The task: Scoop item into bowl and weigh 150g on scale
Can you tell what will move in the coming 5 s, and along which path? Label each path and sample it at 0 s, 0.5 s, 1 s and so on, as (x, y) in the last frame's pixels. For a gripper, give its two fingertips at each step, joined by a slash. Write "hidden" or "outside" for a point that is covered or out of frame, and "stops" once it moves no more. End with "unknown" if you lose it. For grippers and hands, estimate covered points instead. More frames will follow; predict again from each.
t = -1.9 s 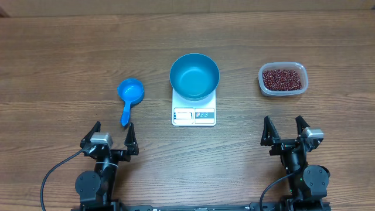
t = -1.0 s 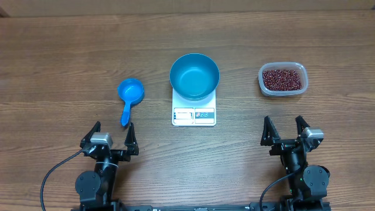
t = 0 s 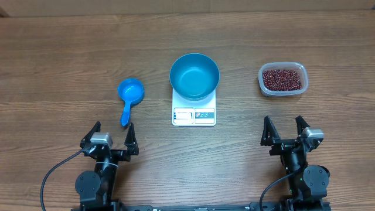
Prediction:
robot's left gripper: (101, 123)/(131, 124) (101, 123)/(131, 124) (101, 123)/(131, 124) (101, 123)/(131, 124) (100, 126)/(131, 126) (95, 115)/(127, 115) (95, 100)/(126, 101) (101, 103)/(130, 103) (95, 94)/(125, 94) (100, 92)/(127, 90) (104, 93)/(130, 92)

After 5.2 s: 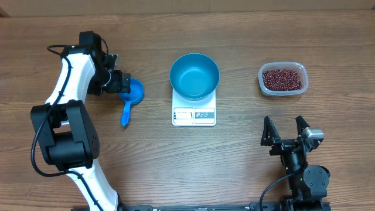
blue plastic scoop: (130, 97) (130, 97) (130, 97) (130, 97) (130, 97) (130, 97) (130, 97) (128, 96) (126, 99) (117, 74) (135, 77)
robot's left gripper: (104, 92)/(130, 91) (104, 92)/(130, 88) (105, 88)/(130, 87) (106, 82)/(131, 85) (108, 84)/(132, 87) (110, 90)/(133, 93) (112, 90)/(131, 93) (119, 91)/(123, 92) (121, 95)/(121, 95) (108, 68)/(108, 68) (111, 81)/(111, 81)

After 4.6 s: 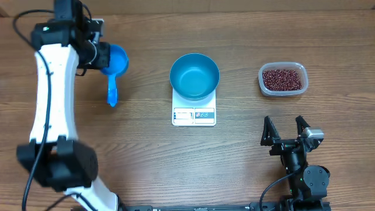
blue plastic scoop: (114, 67) (140, 80) (166, 92) (179, 95) (185, 91) (187, 90) (189, 88) (194, 86) (192, 82) (195, 78) (211, 81)
robot's left gripper: (104, 63)/(104, 63) (117, 84)/(117, 84) (146, 99)/(146, 99) (161, 103)/(161, 103) (167, 97)/(167, 97) (167, 97)/(168, 96) (171, 97)/(173, 95) (180, 96)/(181, 96) (182, 96)/(182, 96) (181, 91)/(181, 91) (201, 94)/(201, 94)
robot's right gripper: (267, 118)/(297, 117) (267, 118)/(297, 117) (267, 118)/(297, 117) (267, 118)/(297, 117) (274, 114)/(304, 113) (287, 118)/(321, 115) (260, 120)/(284, 104) (257, 94)/(266, 98) (249, 84)/(257, 98) (252, 76)/(256, 93) (252, 74)/(254, 93)

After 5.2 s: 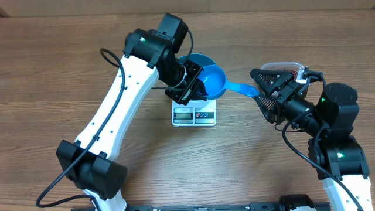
blue plastic scoop: (220, 84) (228, 86) (230, 87) (231, 88) (232, 88) (233, 89) (235, 91) (241, 89) (255, 83) (286, 81) (307, 91)
robot's left gripper: (207, 97)/(207, 97) (215, 100)/(215, 99) (219, 103)/(219, 102) (221, 103)/(221, 102) (221, 102)/(221, 102) (216, 109)/(225, 95) (215, 108)/(223, 96) (199, 99)/(224, 73) (166, 85)/(201, 81) (163, 82)/(197, 82) (163, 82)/(197, 82)
robot's right gripper: (252, 74)/(254, 93) (251, 78)/(253, 89) (250, 82)/(252, 87) (247, 84)/(248, 86) (247, 85)/(247, 85) (247, 85)/(247, 85) (248, 87)/(248, 87) (250, 85)/(250, 85) (267, 81)/(267, 81) (302, 76)/(302, 76) (316, 86)/(316, 86)

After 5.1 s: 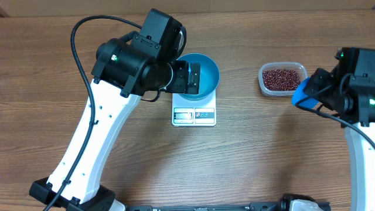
blue plastic scoop: (311, 93) (315, 69) (308, 74) hidden hidden hidden hidden hidden (278, 81) (283, 80) (286, 80)
robot's right gripper: (315, 84)/(315, 84) (322, 61)/(322, 61) (311, 60)/(311, 60) (285, 61)/(285, 61) (290, 65)/(290, 65) (288, 69)/(288, 69) (287, 68)/(287, 68) (282, 71)/(282, 71) (271, 73)/(271, 73) (276, 71)/(276, 71) (279, 73)/(279, 73)

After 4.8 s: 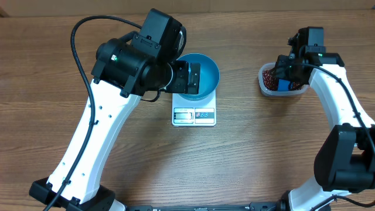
robot's right gripper: (280, 72)/(280, 72) (277, 73)/(277, 73) (279, 74)/(279, 74) (282, 76)/(282, 76) (283, 76)/(283, 76) (284, 77)/(284, 77) (288, 78)/(288, 78) (291, 79)/(291, 79) (297, 79)/(297, 79) (300, 80)/(300, 80) (300, 80)/(300, 80)

